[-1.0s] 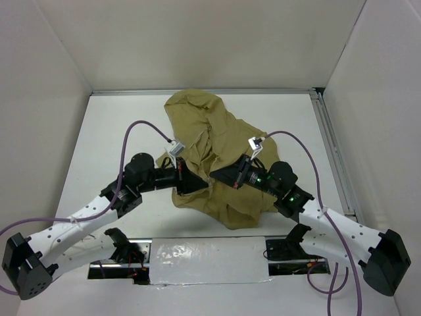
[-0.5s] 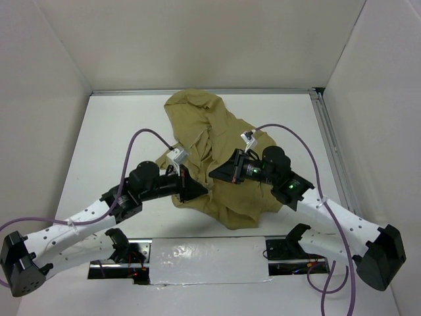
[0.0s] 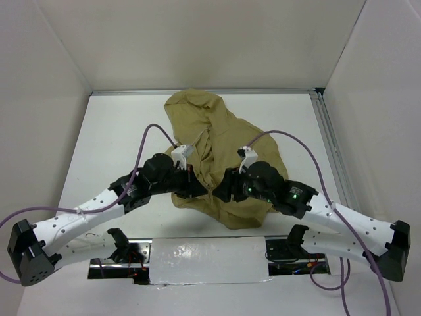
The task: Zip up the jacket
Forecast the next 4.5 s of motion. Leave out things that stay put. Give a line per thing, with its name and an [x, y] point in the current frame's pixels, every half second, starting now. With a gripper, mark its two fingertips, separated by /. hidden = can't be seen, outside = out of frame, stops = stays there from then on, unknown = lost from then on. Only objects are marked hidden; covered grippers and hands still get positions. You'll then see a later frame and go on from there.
olive hooded jacket: [222, 163] [223, 163] [223, 163] [222, 163] [222, 163] [222, 165] [225, 171] [228, 169] [230, 168] [231, 167]
robot's left gripper: [207, 190]/[207, 190] [207, 190]/[207, 190] [208, 191]/[208, 191] [207, 193]/[207, 193] [207, 192]/[207, 192] [201, 211]/[201, 211] [196, 216]/[196, 216] [198, 199]/[198, 199] [188, 195]/[203, 199] [168, 170]/[187, 169]
robot's right gripper: [213, 192]/[224, 189] [211, 202]/[223, 197] [208, 198]/[208, 198] [211, 186]/[211, 186] [202, 176]/[202, 176] [204, 161]/[204, 161] [220, 94]/[220, 94] [235, 87]/[235, 87] [246, 88]/[263, 97] [284, 128]/[302, 140]

